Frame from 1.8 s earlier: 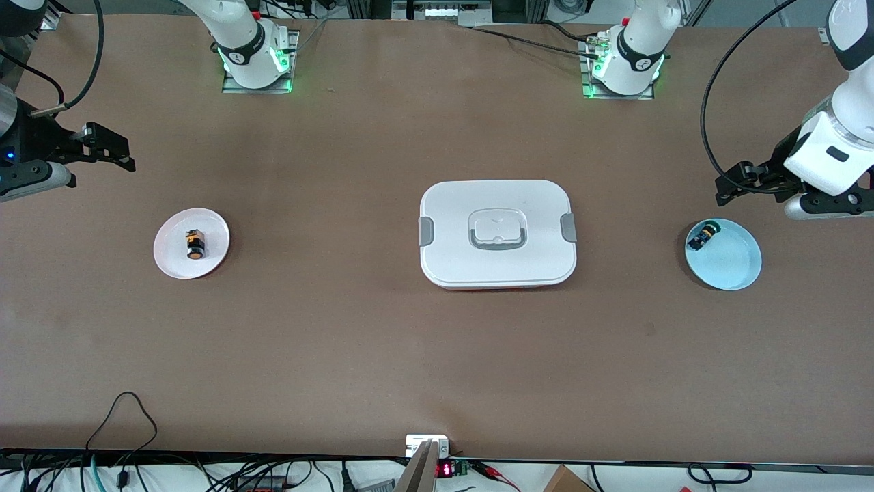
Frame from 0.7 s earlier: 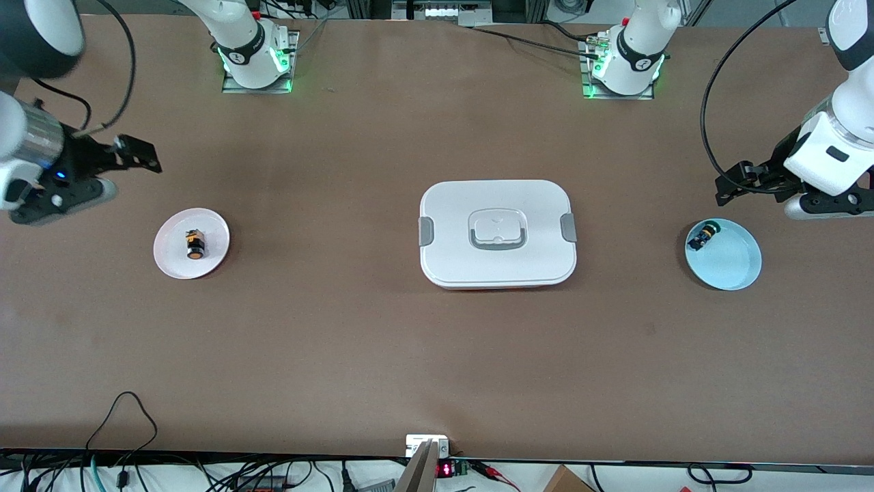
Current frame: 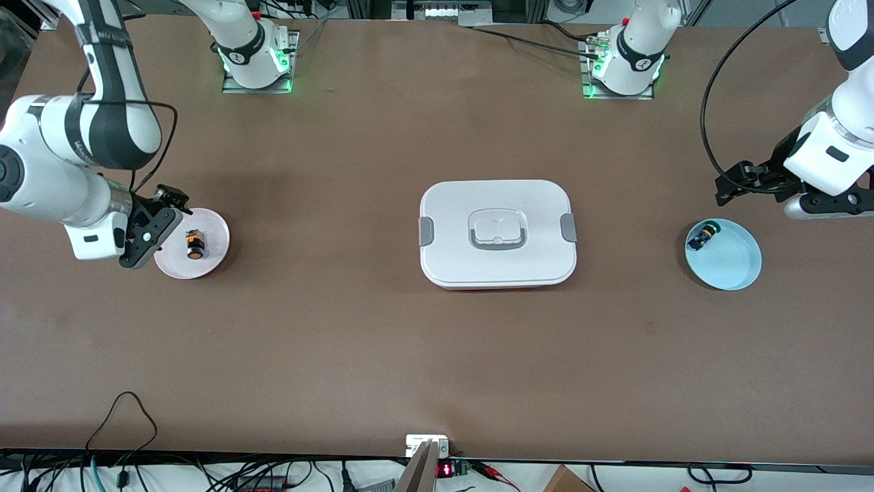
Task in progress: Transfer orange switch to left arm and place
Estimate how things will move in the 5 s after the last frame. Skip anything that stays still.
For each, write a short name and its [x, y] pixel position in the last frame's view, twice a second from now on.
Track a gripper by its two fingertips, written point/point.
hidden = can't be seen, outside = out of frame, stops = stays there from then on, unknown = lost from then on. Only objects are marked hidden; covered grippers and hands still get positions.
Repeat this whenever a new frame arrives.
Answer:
robot's right gripper: [158, 246]/[186, 213] [166, 269]/[178, 233] [177, 268]/[185, 234] [183, 263]/[189, 230] [187, 260]/[193, 228] [191, 257]/[196, 225] [191, 257]/[196, 225] [191, 258]/[197, 226] stops

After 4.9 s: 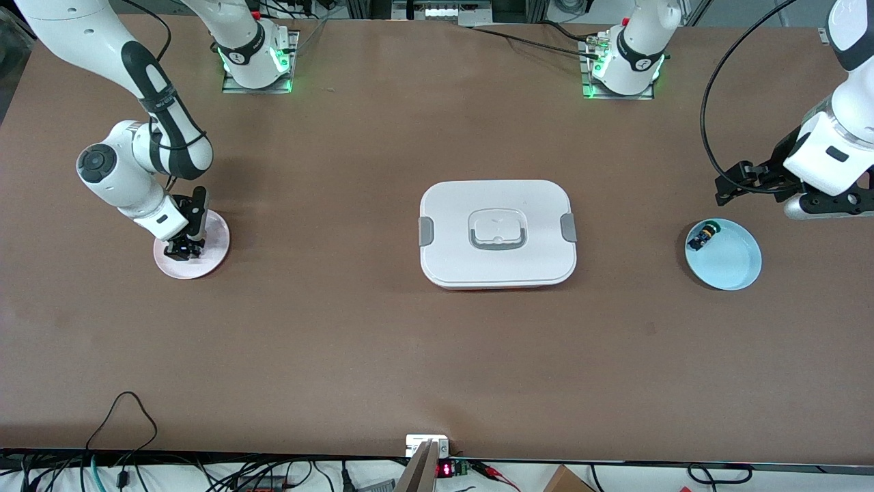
orange and black switch: [195, 245] [194, 246] [188, 246] [174, 246] [165, 233] [187, 215] [258, 221] [339, 208] [416, 197] [469, 187] [489, 184]
robot's left gripper: [720, 201]/[773, 198] [720, 201]/[773, 198] [719, 201]/[773, 198] [719, 201]/[772, 198] [705, 197]/[759, 196] [684, 184]/[738, 185] [659, 171]/[707, 175] [615, 160]/[655, 168] [568, 141]/[590, 153] [532, 166]/[541, 171] [510, 169]/[516, 174]
robot's right gripper: [193, 256]/[197, 232] [192, 256]/[197, 232] [188, 264]/[191, 238] [172, 268]/[172, 238] [146, 249]/[145, 214] [186, 231]/[184, 195] [268, 236]/[260, 201] [360, 218]/[347, 181] [426, 214]/[418, 173] [493, 206]/[492, 162] [506, 204]/[508, 160]

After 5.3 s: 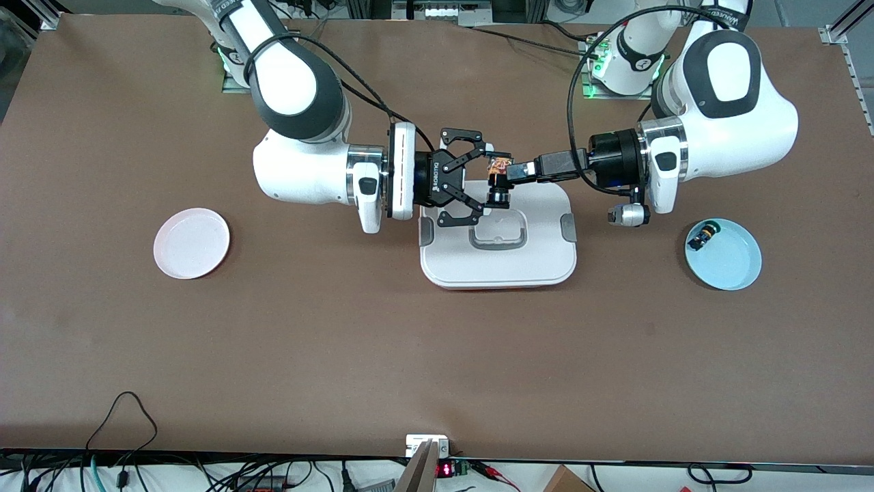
orange and black switch: [500, 182] [499, 182] [497, 183] [495, 182] [494, 182] [507, 192] [537, 201] [593, 210] hidden hidden hidden
robot's left gripper: [508, 173]/[511, 178] [502, 177]/[505, 182] [499, 178]/[501, 181] [498, 177]/[500, 180] [497, 176]/[499, 179] [503, 184]/[505, 188] [527, 199]/[534, 206] [589, 199]/[600, 209] [650, 213]/[660, 225] [694, 225]/[701, 239] [720, 245]/[724, 259]
robot's right gripper: [509, 203]/[511, 159] [508, 204]/[510, 159] [507, 205]/[510, 160] [504, 209]/[507, 158] [498, 216]/[502, 157] [457, 224]/[455, 164] [372, 224]/[359, 166] [288, 203]/[266, 147] [230, 185]/[212, 129] [118, 178]/[135, 123] [99, 216]/[138, 170]

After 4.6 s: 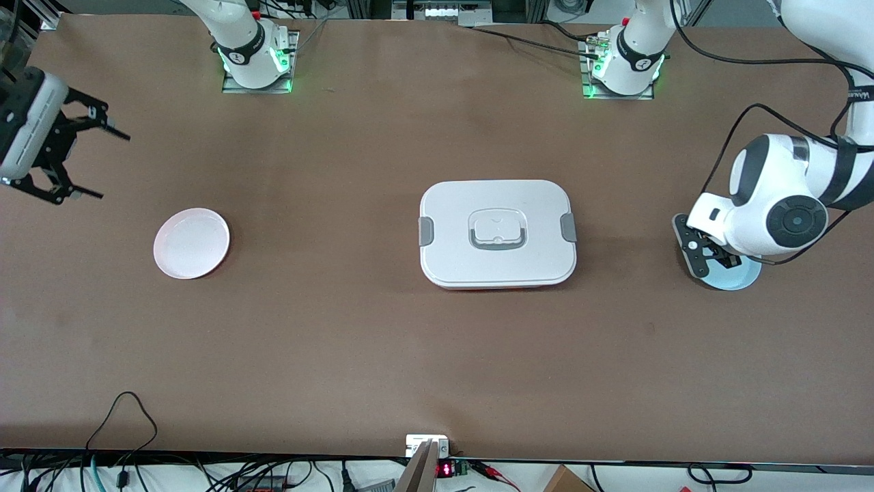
robot's left gripper: [700, 229]/[706, 243] [724, 248]/[727, 261] [728, 254]/[730, 267] [726, 255]/[728, 268] [728, 256]/[730, 270] [730, 248]/[736, 283] [733, 238]/[746, 277] [700, 217]/[731, 251] [697, 191]/[745, 210] [731, 202]/[783, 201] [714, 189]/[766, 189]
robot's right gripper: [101, 193]/[126, 141] [99, 212]/[141, 169] [93, 183]/[145, 166] [103, 178]/[155, 173] [96, 177]/[151, 173] [88, 175]/[144, 172] [87, 175]/[144, 172] [88, 176]/[145, 173] [100, 177]/[154, 173] stops

